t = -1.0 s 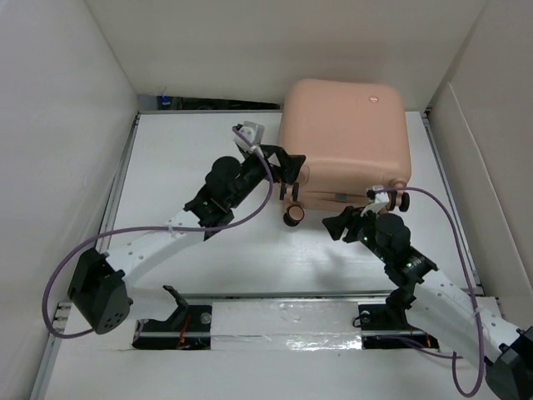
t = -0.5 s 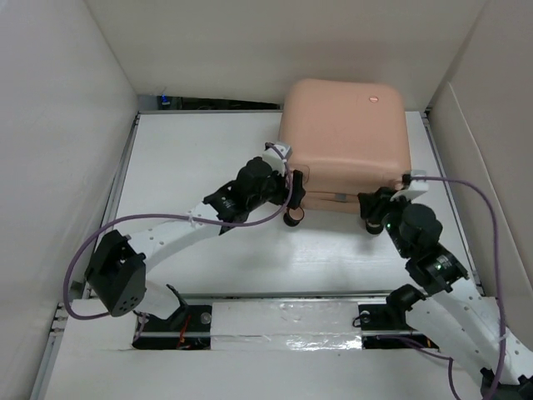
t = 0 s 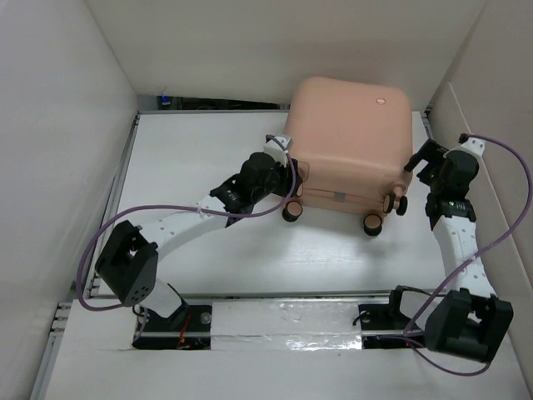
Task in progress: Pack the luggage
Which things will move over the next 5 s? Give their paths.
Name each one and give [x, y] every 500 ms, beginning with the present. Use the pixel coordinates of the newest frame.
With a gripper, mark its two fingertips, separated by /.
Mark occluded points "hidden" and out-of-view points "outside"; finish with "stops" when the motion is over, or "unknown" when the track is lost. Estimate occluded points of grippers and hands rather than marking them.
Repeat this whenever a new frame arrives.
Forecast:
pink hard-shell suitcase: [349, 148] [329, 146] [319, 143] [321, 142] [324, 143] stops
robot's left gripper: [288, 175]/[302, 180] [288, 184]/[302, 189] [297, 195]/[311, 198] [308, 197]/[319, 200] [316, 201]/[324, 203] [325, 201]/[326, 202] [299, 189]/[314, 196] [315, 201]/[321, 203] [327, 198]/[331, 199] [327, 182]/[330, 183] [307, 170]/[324, 178]
robot's right gripper: [412, 157]/[438, 171] [376, 131]/[396, 135] [344, 110]/[366, 109] [344, 198]/[344, 198] [312, 229]/[322, 225] [317, 211]/[326, 209] [318, 208]/[318, 208] [314, 211]/[314, 211] [309, 213]/[309, 213] [287, 202]/[287, 202] [261, 240]/[284, 232]

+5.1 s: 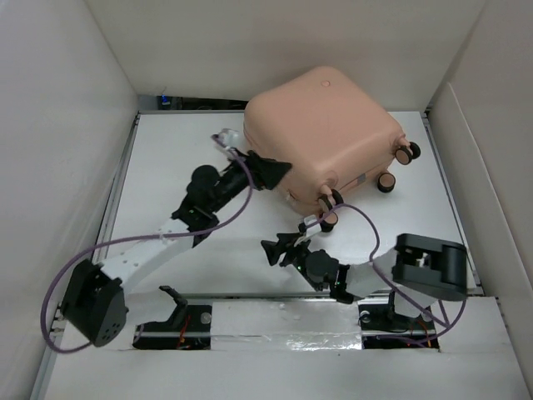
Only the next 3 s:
pink hard-shell suitcase: [324, 139] [324, 139] [324, 139] [325, 139] [324, 139] [323, 140] [314, 152]
robot's left gripper: [277, 161]/[292, 165] [270, 206]/[282, 209] [290, 198]/[304, 205] [297, 200]/[302, 202] [294, 199]/[296, 200] [278, 193]/[282, 194] [228, 184]/[256, 182]
robot's right gripper: [262, 239]/[277, 233] [311, 192]/[337, 189] [317, 200]/[344, 194] [316, 196]/[332, 191] [316, 195]/[330, 190] [315, 194]/[327, 189] [281, 210]/[295, 201]

